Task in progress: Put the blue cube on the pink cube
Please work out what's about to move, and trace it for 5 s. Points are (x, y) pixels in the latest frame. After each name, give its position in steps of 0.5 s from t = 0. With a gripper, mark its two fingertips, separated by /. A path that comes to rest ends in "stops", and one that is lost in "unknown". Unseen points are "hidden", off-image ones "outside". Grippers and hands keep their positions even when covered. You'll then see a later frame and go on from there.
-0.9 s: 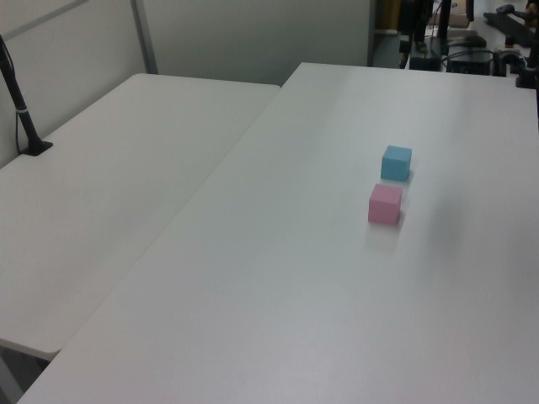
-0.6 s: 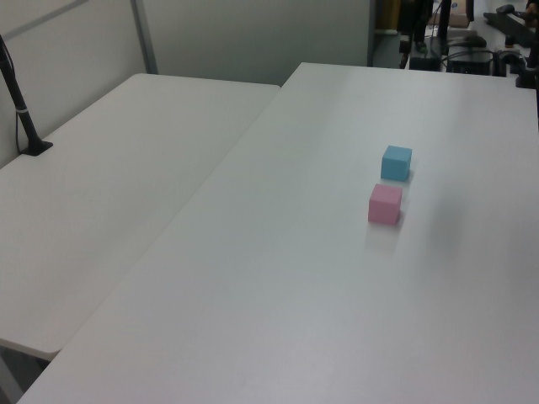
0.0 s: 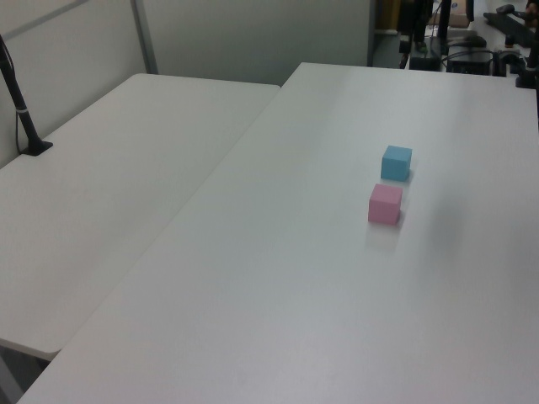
blue cube: (396, 163) (396, 163) (396, 163) (396, 163) (396, 164) (396, 164) (396, 165) (393, 164) (391, 178) (390, 183) (390, 183)
gripper: (418, 43)/(405, 54) (418, 43)/(405, 54) (427, 45)/(421, 60) (418, 92)/(413, 108) (405, 131)/(399, 148) (396, 155)/(388, 172) (394, 157)/(390, 169) (392, 157)/(386, 170) (390, 173)/(384, 186) (388, 175)/(381, 189) (387, 156)/(372, 176)

